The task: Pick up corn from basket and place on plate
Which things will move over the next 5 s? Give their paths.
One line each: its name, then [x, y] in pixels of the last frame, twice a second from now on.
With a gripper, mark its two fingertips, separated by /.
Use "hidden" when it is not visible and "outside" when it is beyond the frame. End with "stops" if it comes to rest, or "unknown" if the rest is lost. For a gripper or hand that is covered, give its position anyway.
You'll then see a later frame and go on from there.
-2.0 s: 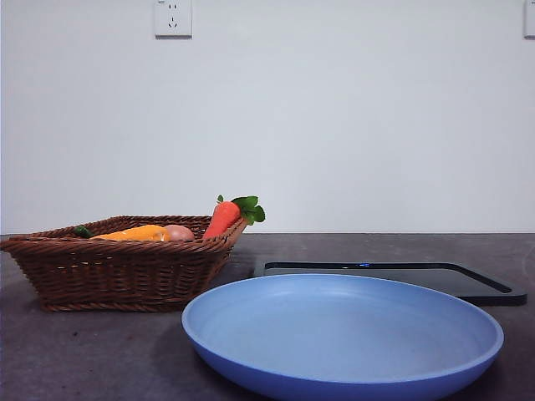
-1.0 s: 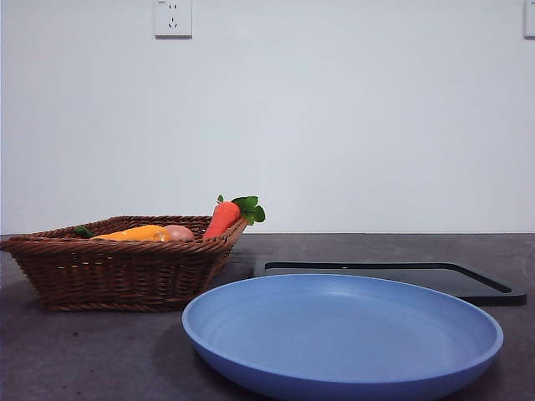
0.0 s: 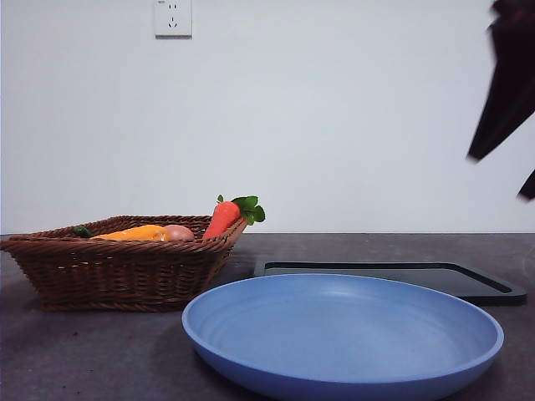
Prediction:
orange corn cob: [134, 239] [134, 239] [134, 239] [134, 239] [134, 239] [135, 238] [189, 85] [266, 146] [282, 162] [321, 184] [346, 225]
blue plate: [343, 336] [343, 336] [343, 333] [366, 224] [366, 166] [369, 172] [347, 211] [302, 188] [303, 186] [322, 201] [351, 236]
left gripper: outside outside outside [39, 152]/[99, 132] [120, 225]/[168, 226] [124, 247]/[165, 249] [214, 108]/[243, 84] [273, 153]/[328, 154] [277, 154]/[336, 157] [259, 96]/[309, 95] [219, 0]/[261, 12]
right gripper: [472, 159]/[522, 198] [422, 298]/[471, 316] [439, 313]/[452, 317] [459, 192]/[473, 200] [465, 147]/[478, 153] [465, 150]/[478, 155] [441, 191]/[452, 196] [398, 191]/[410, 196] [399, 192]/[411, 195] [414, 205]/[425, 209] [431, 238]/[440, 241]

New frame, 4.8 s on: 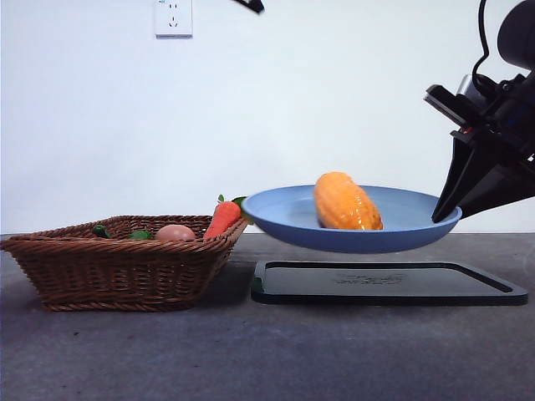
orange corn cob: [347, 206] [346, 249] [347, 252] stops
blue plate: [352, 218] [351, 260] [353, 264] stops
left gripper: [219, 0]/[261, 12] outside outside outside outside outside [167, 7]/[171, 5] [155, 49]/[158, 46] [153, 50]/[157, 47] [49, 79]/[53, 75] outside
right gripper: [436, 221]/[445, 225] [425, 248]/[437, 252] [432, 190]/[455, 203] [467, 90]/[488, 106] [483, 26]/[494, 36] [465, 10]/[471, 17] [456, 93]/[459, 99] [460, 95]/[463, 102] stops

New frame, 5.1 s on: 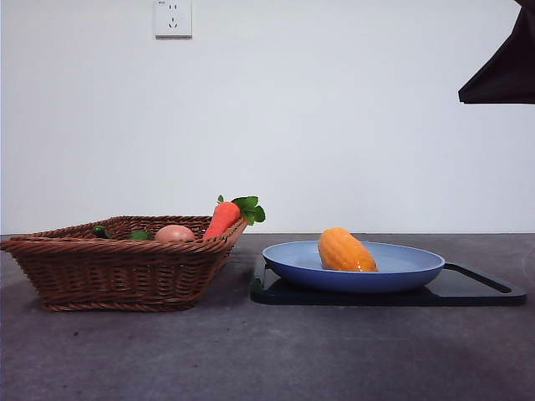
right gripper: [460, 95]/[463, 102] [460, 95]/[463, 102] [460, 95]/[463, 102] [460, 95]/[463, 102] [471, 89]/[475, 96] [528, 60]/[532, 67] outside outside outside outside outside

